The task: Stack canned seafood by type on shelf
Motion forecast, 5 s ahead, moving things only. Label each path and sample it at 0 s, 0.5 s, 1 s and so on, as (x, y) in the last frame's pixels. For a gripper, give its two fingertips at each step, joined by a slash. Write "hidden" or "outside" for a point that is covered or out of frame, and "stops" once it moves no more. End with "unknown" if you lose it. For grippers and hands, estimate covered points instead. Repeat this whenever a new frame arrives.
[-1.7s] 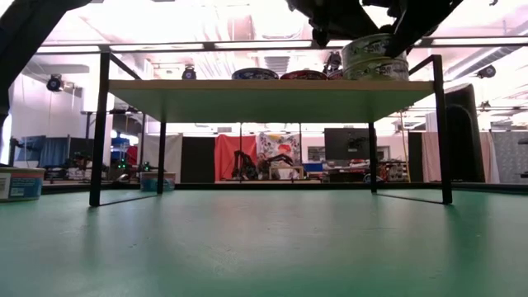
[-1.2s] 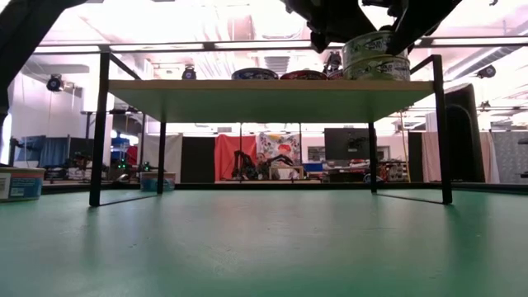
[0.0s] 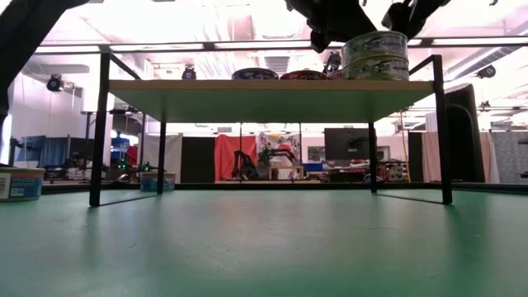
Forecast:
right gripper: (404, 37)/(409, 39) (417, 37)/(422, 39) (483, 47)/(488, 47) outside outside outside outside outside outside outside outside

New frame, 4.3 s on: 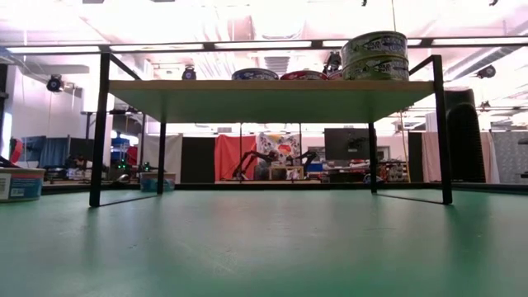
blue and pink salmon can: hidden hidden (526, 191) (446, 194) (346, 197) (250, 198) (177, 197) (126, 196) (116, 196) (140, 196) (156, 196)
left gripper: outside outside outside outside outside outside outside (0, 140)/(7, 133) (0, 192)/(30, 172) (0, 212)/(50, 182) (18, 225)/(72, 191)
right gripper: outside outside outside outside outside (487, 153)/(493, 155) (312, 173)/(324, 177) (218, 183)/(233, 187) (230, 176)/(247, 181) (301, 168)/(320, 174) (356, 165)/(378, 170)

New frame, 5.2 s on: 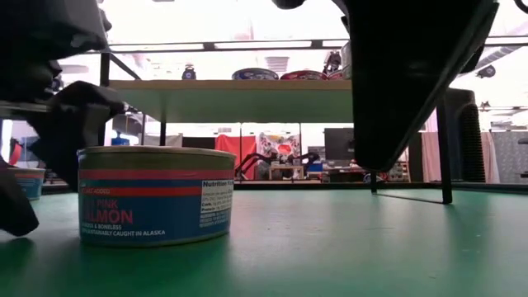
blue and pink salmon can: (156, 196) (168, 197) (171, 197) (171, 197) (168, 197) (175, 198) (197, 201) (203, 204) (203, 204) (203, 194) (221, 165)
left gripper: (30, 230)/(84, 195) (5, 231)/(61, 196) (13, 233)/(88, 203) (56, 236)/(106, 195) (66, 232)/(119, 194) (94, 241)/(141, 193) (110, 265)/(163, 198) (106, 270)/(166, 200) (98, 266)/(169, 199) (103, 242)/(176, 186) (139, 221)/(188, 170)
right gripper: (358, 166)/(383, 171) (371, 164)/(399, 171) (298, 191)/(322, 199) (271, 205)/(297, 213) (268, 203)/(291, 210) (270, 199)/(293, 205) (304, 200)/(328, 206) (360, 194)/(382, 198) (405, 186)/(430, 191) (333, 187)/(353, 193) (337, 172)/(355, 177)

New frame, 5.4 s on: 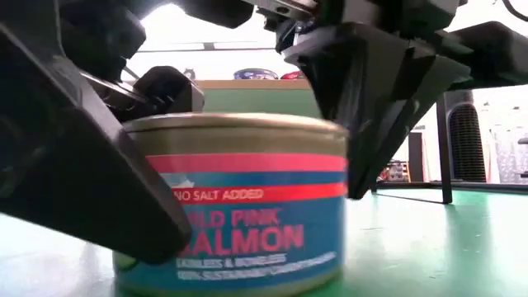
blue and pink salmon can: (229, 206) (170, 71) (192, 6) (209, 35) (220, 55) (223, 66) (222, 68) (216, 67) (209, 67) (204, 71) (200, 76)
left gripper: (183, 246)/(186, 188) (78, 130)/(136, 95) outside (206, 29)/(194, 39) (225, 54)/(207, 58) (224, 68)/(205, 73) (216, 68)/(199, 73) (207, 49)/(195, 52) (198, 29)/(191, 31) (196, 45)/(190, 47) (195, 68)/(189, 69)
right gripper: (341, 194)/(358, 198) (359, 66)/(377, 72) outside outside outside (222, 51)/(228, 53) (220, 59)/(227, 61) outside outside outside outside

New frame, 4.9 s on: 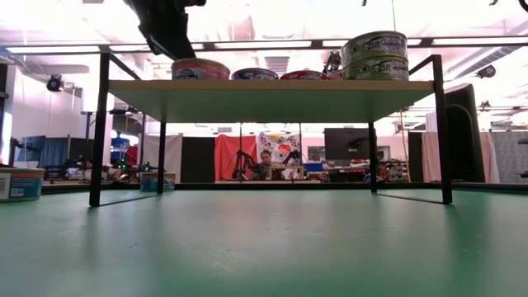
blue and pink salmon can: (200, 74) (198, 85) stops
blue and pink salmon can: (158, 181) (158, 181) (158, 181) (158, 181) (158, 181) (158, 181) (158, 181) (154, 182) (130, 183) (94, 184) (63, 185)
left gripper: (195, 65)/(189, 67) (196, 78)/(190, 79) (193, 71)/(188, 72) (179, 42)/(174, 42) (160, 78)/(156, 78) (161, 116)/(157, 116) (163, 154)/(159, 154) (159, 177)/(154, 177) (132, 176)/(127, 176) (97, 176)/(90, 176) (67, 163)/(61, 164)

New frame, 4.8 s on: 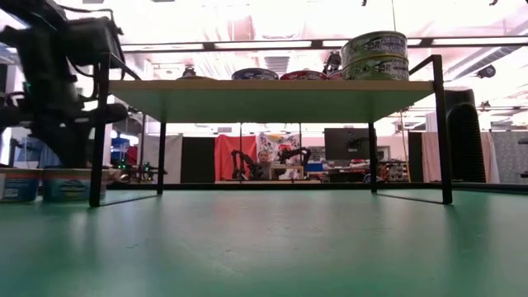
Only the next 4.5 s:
blue and pink salmon can: (74, 185) (46, 186) (18, 188) (2, 189) (2, 189) (2, 189) hidden hidden hidden hidden
blue and pink salmon can: (10, 186) hidden hidden hidden hidden hidden (30, 194) stops
left gripper: (79, 176)/(72, 176) (49, 144)/(44, 146) (18, 112)/(17, 117) (6, 76)/(9, 79) (18, 42)/(26, 40) outside (27, 106)/(38, 102) outside outside (18, 87)/(27, 86)

